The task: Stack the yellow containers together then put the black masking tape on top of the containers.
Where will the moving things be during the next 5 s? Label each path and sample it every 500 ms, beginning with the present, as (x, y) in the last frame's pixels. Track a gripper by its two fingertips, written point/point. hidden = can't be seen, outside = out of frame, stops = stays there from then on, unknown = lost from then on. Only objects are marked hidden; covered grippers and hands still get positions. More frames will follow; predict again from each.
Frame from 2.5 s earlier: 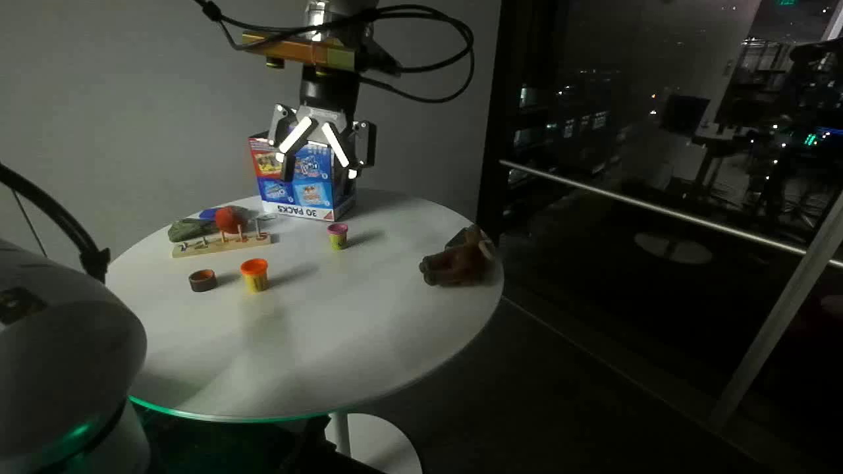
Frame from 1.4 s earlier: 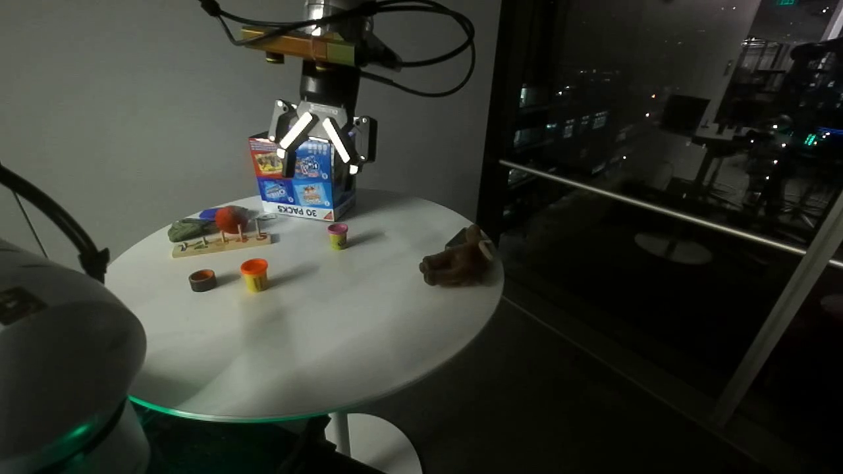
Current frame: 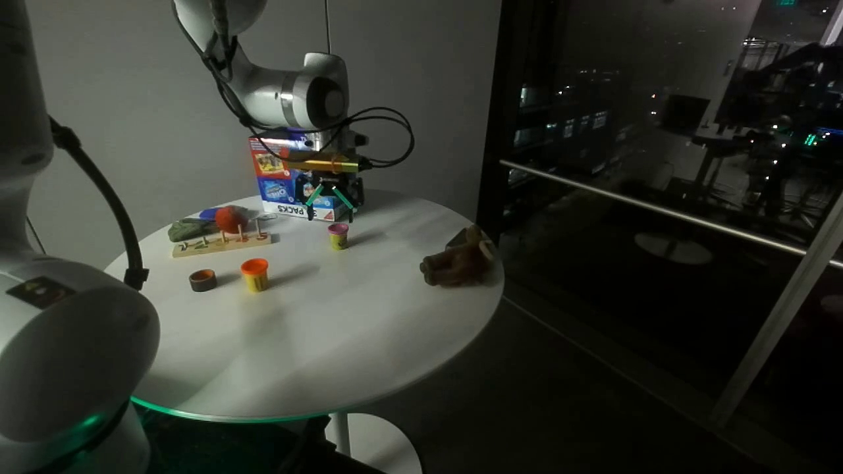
yellow container with pink lid: (339, 236) (339, 236) (339, 236) (340, 234) (337, 210) (337, 198) (328, 231) (314, 255) (281, 244) (253, 241) (240, 246)
gripper: (350, 222)/(313, 220) (354, 233)/(318, 232) (352, 236)/(318, 235) (350, 237)/(332, 239) (350, 215)/(331, 216) (350, 199)/(329, 199) (344, 235)/(323, 237) (330, 259)/(308, 264) (291, 242)/(267, 248) (265, 243)/(241, 249) (253, 247)/(230, 254)

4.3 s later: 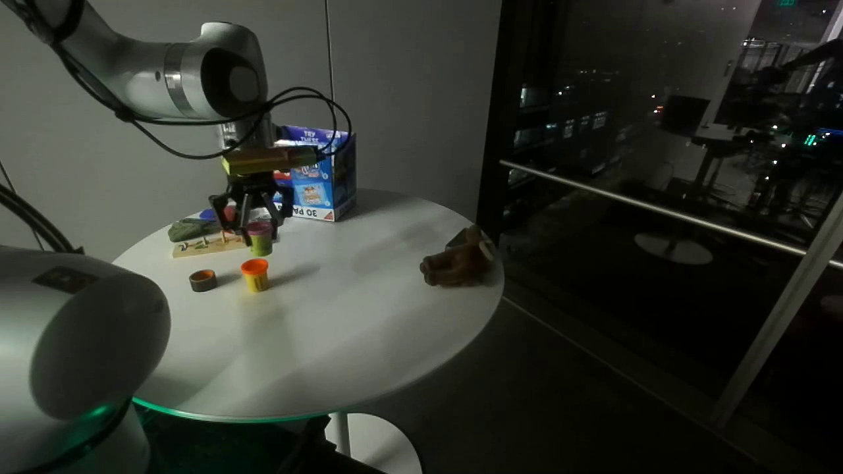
yellow container with pink lid: (259, 238) (246, 244) (240, 250) (242, 252) (245, 251) (251, 251) (256, 250) (260, 249) (257, 252) (246, 253) (246, 252)
gripper: (274, 239)/(250, 246) (257, 245)/(233, 252) (253, 251)/(230, 258) (252, 254)/(231, 262) (254, 250)/(234, 258) (261, 248)/(241, 256) (267, 249)/(248, 258) (271, 248)/(252, 257) (267, 251)/(247, 259) (256, 252)/(236, 260) (256, 251)/(236, 260)

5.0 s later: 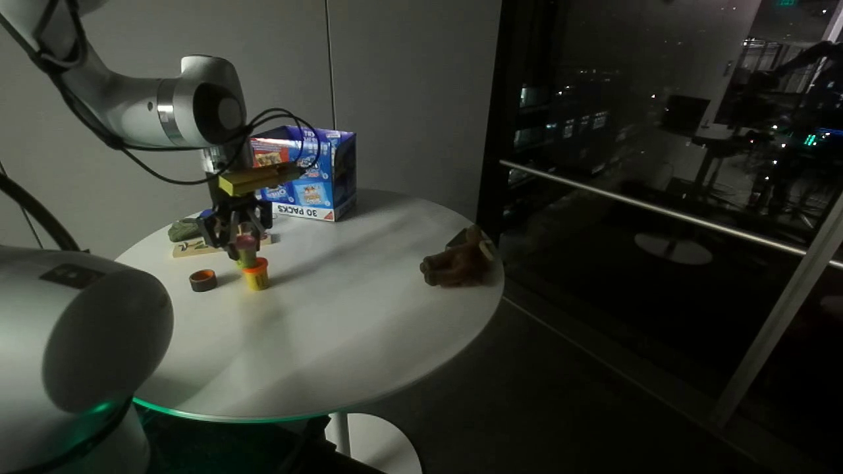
gripper: (256, 251)/(236, 260) (259, 249)/(240, 258) (262, 248)/(243, 258) (263, 248)/(243, 257) (268, 248)/(248, 257) (268, 250)/(248, 259) (268, 250)/(248, 259) (270, 250)/(245, 260) (275, 238)/(235, 255) (258, 232)/(215, 247) (242, 246)/(200, 259)

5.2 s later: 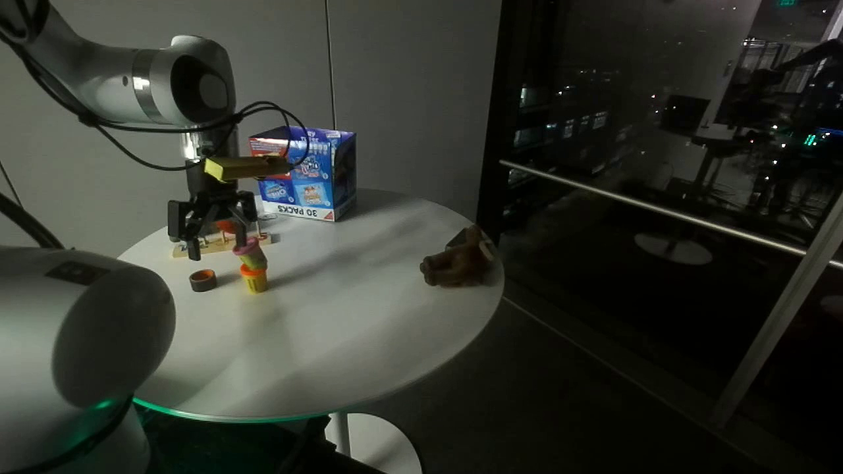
black masking tape roll: (203, 280) (203, 280) (203, 280) (203, 280) (203, 280) (203, 280) (203, 280) (203, 280) (202, 269) (203, 229) (217, 220)
gripper: (242, 246)/(200, 259) (232, 235)/(191, 250) (167, 246)/(128, 267) (167, 261)/(140, 285) (185, 271)/(165, 296) (196, 262)/(181, 287) (210, 262)/(198, 285) (205, 278)/(196, 293) (204, 267)/(198, 278) (206, 224)/(198, 237) (225, 217)/(214, 229)

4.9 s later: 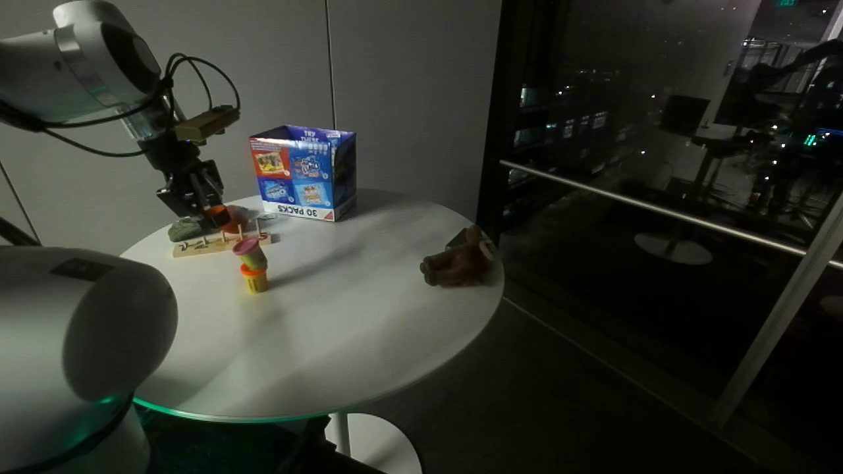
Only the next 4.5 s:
black masking tape roll: (216, 217) (221, 236) (224, 241) (230, 235) (237, 230) (241, 231) (241, 235) stops
gripper: (224, 215)/(212, 227) (230, 234)/(217, 246) (231, 241)/(219, 254) (238, 233)/(227, 246) (246, 227)/(236, 240) (248, 228)/(238, 241) (248, 231)/(238, 245) (254, 210)/(235, 235) (217, 229)/(185, 250) (189, 228)/(153, 254)

